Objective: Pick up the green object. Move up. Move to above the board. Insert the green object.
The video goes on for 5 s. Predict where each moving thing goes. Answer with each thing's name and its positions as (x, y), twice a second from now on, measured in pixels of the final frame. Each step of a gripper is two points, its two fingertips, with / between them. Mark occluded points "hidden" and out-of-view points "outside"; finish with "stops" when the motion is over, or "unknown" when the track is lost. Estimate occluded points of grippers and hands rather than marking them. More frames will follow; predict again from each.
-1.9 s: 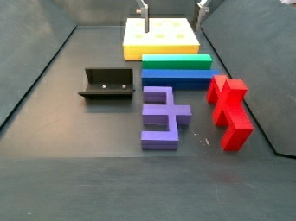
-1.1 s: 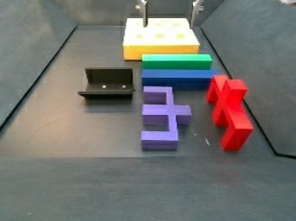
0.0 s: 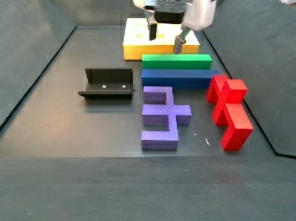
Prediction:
gripper: (152, 39)/(176, 51) (157, 38)/(172, 49) (168, 48)/(176, 61) (171, 50)/(178, 63) (177, 53)/(182, 67) (179, 55)/(184, 69) (179, 56)/(184, 70) (181, 60)/(184, 66) (183, 60)/(185, 66) (184, 58)/(187, 65) (186, 46)/(189, 51)

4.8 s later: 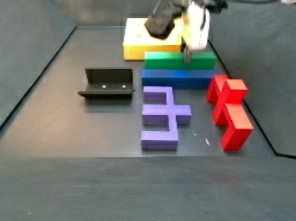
green bar: (180, 60) hidden hidden hidden hidden hidden hidden hidden hidden (174, 4) (174, 12)
gripper: (184, 53)/(186, 59) (188, 26)/(192, 30) outside outside outside outside outside outside outside outside (167, 4)/(178, 5)

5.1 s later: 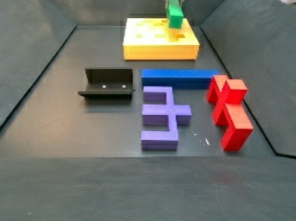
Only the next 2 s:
green bar: (174, 13) (174, 22) (175, 25) (174, 26) (173, 26)
gripper: (167, 6)/(178, 7) (166, 15)/(177, 15) (168, 18)/(178, 18) (165, 20)/(175, 20) (165, 20)/(176, 19)

